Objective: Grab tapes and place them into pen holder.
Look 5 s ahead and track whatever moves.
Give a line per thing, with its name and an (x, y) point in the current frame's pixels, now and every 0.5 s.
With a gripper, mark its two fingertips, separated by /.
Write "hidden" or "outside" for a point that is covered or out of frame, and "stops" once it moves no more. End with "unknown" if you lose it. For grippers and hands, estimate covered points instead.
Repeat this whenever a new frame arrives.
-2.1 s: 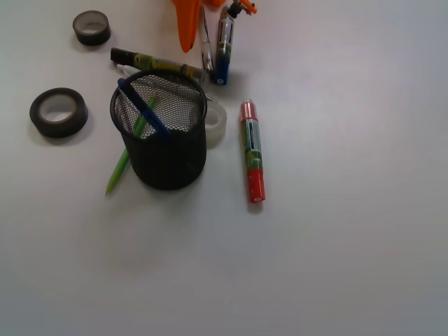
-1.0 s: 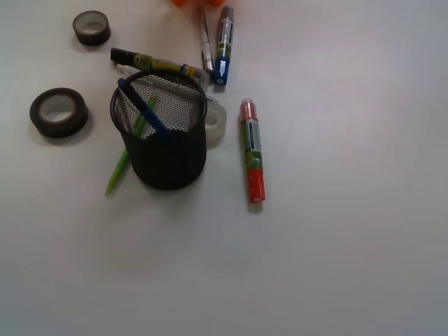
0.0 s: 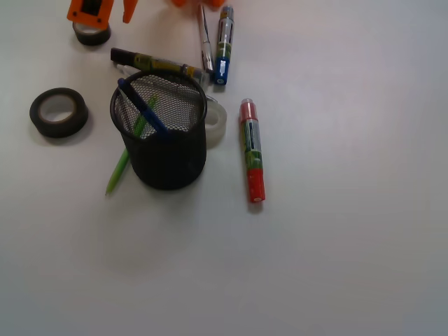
small black tape roll: (92, 28) (92, 28) (104, 25) (122, 22) hidden (171, 1) (157, 98) (163, 136) (160, 147) stops
orange gripper: (85, 15)/(126, 22) (87, 22)/(129, 26) (106, 26)/(137, 29) (127, 28)/(141, 32) outside (181, 10)/(188, 10) (157, 81)/(172, 77) (119, 57)/(150, 59) (87, 23)/(129, 33) (146, 55)/(178, 50) (200, 86)/(222, 68)

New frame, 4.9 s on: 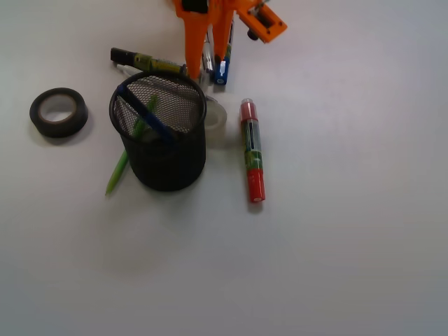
clear tape roll: (209, 120) (209, 120) (212, 119) (233, 104) (211, 75) (128, 78) (147, 108) (152, 162) stops
blue pen: (158, 128) (158, 128) (158, 128) (158, 128) (158, 128) (162, 127) (172, 121) (160, 122) stops
orange gripper: (194, 80)/(218, 63) (216, 110)/(235, 86) (213, 122)/(230, 99) (236, 105)/(244, 93) (214, 75)/(225, 71) (133, 77)/(152, 83) (151, 96)/(170, 90) (134, 87)/(169, 74) (65, 16)/(106, 11) (11, 79)/(53, 63) (33, 115)/(69, 92)

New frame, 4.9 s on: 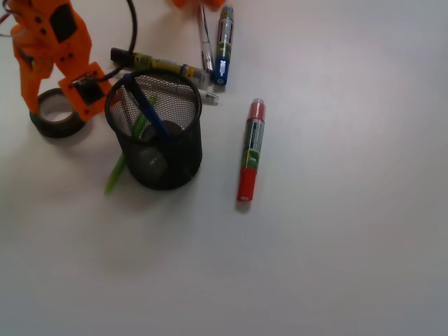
large black tape roll: (59, 113) (59, 113) (59, 113) (63, 89) (21, 45) (86, 64) (159, 87) (146, 92) (131, 75) (146, 124) (161, 116)
orange gripper: (35, 113)/(71, 90) (23, 123)/(63, 100) (22, 128)/(57, 109) (38, 108)/(50, 96) (6, 45)/(19, 37) (63, 68)/(77, 59) (126, 97)/(142, 87) (111, 103)/(135, 90) (90, 76)/(127, 70) (89, 66)/(128, 66) outside

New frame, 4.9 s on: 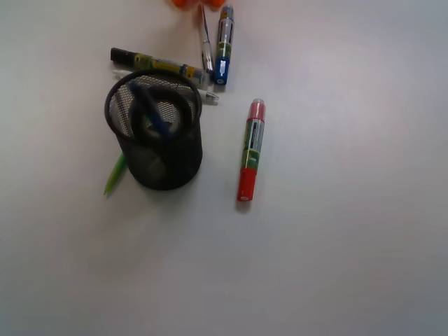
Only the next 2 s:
blue pen: (161, 127) (154, 134) (149, 137) stops
orange gripper: outside outside (166, 20)/(167, 15) (168, 50)/(171, 52) (172, 50)/(179, 48)

